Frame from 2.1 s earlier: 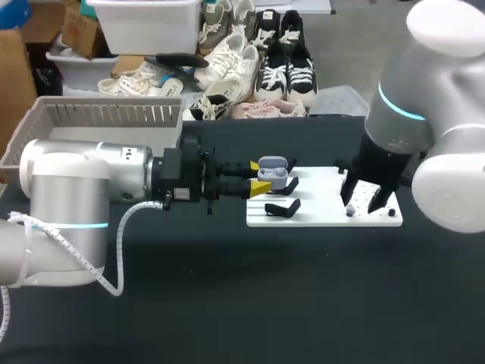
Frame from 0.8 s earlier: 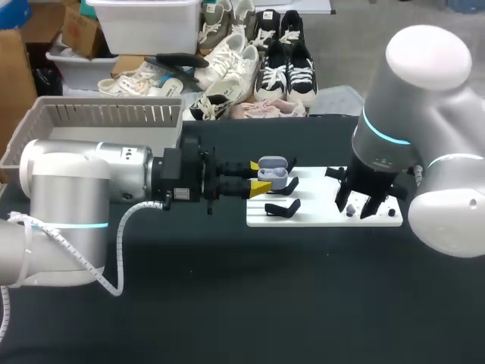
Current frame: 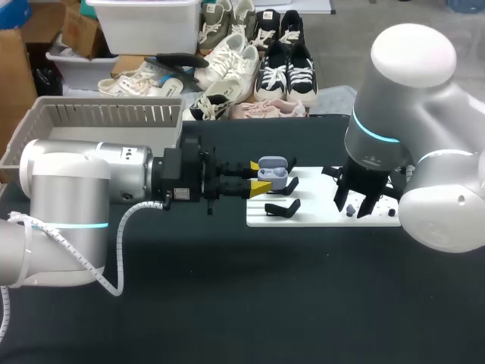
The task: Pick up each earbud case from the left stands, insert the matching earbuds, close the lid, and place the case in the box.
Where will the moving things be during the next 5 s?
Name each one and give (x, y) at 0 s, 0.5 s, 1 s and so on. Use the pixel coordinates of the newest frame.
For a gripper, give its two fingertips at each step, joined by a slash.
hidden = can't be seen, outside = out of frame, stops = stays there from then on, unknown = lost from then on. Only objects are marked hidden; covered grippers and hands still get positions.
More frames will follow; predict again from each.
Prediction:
lavender earbud: (350, 209) (350, 209) (350, 209) (350, 209) (351, 206) (355, 197) (360, 186) (357, 182) (354, 178) (333, 166) (302, 159)
robot's right gripper: (345, 214)/(359, 219) (344, 213)/(357, 217) (344, 213)/(357, 218) (348, 215)/(354, 217) (349, 213)/(356, 216) (351, 203)/(357, 206) (357, 188)/(364, 189) (351, 183)/(358, 183) (351, 184)/(359, 183) (333, 171)/(341, 170) (296, 163)/(304, 161)

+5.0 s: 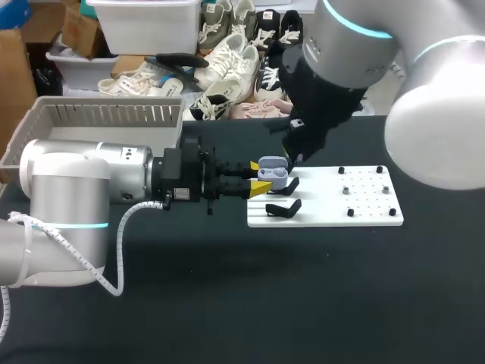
lavender earbud: (299, 158) (270, 158) (269, 158) (268, 159) (267, 162) (267, 165) (270, 165) (270, 164) (270, 165) stops
robot's right gripper: (293, 163)/(301, 161) (263, 165)/(270, 163) (263, 165)/(270, 162) (263, 165)/(270, 164) (262, 168)/(269, 166) (263, 170)/(269, 168) (265, 169)/(272, 168) (264, 168)/(271, 166) (265, 170)/(272, 168) (265, 172)/(271, 170) (265, 174)/(271, 172)

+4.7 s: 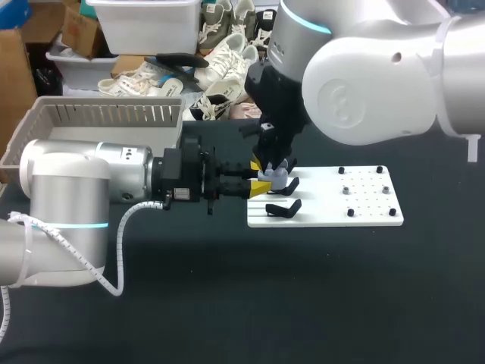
robot's right gripper: (265, 173)/(271, 171) (265, 174)/(271, 172) (259, 175)/(274, 170) (259, 172)/(276, 166) (265, 179)/(283, 169) (278, 179)/(296, 172) (281, 182)/(299, 176) (280, 182)/(298, 176) (277, 181)/(295, 175) (274, 184)/(295, 176) (273, 191)/(297, 180)

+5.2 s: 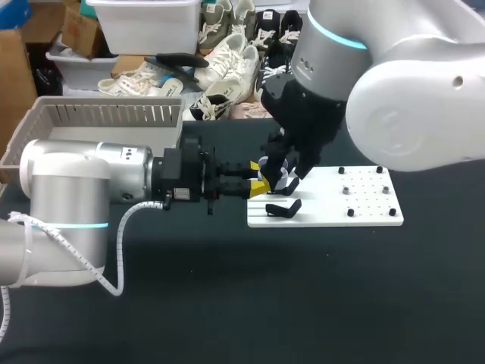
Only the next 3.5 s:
lavender earbud case: (273, 174) (273, 174) (273, 175) (273, 176) (273, 177) (263, 170) (211, 150) (168, 125)
robot's left gripper: (269, 179)/(270, 190) (269, 179)/(270, 190) (269, 179)/(270, 190) (269, 179)/(270, 190) (269, 179)/(270, 190) (259, 173)/(261, 183) (207, 155)/(210, 164) (159, 131)/(165, 138)
robot's right gripper: (272, 191)/(298, 180) (269, 175)/(306, 165) (268, 154)/(313, 149) (270, 158)/(314, 156) (276, 153)/(322, 150) (295, 161)/(340, 148) (309, 161)/(353, 149) (309, 161)/(353, 149)

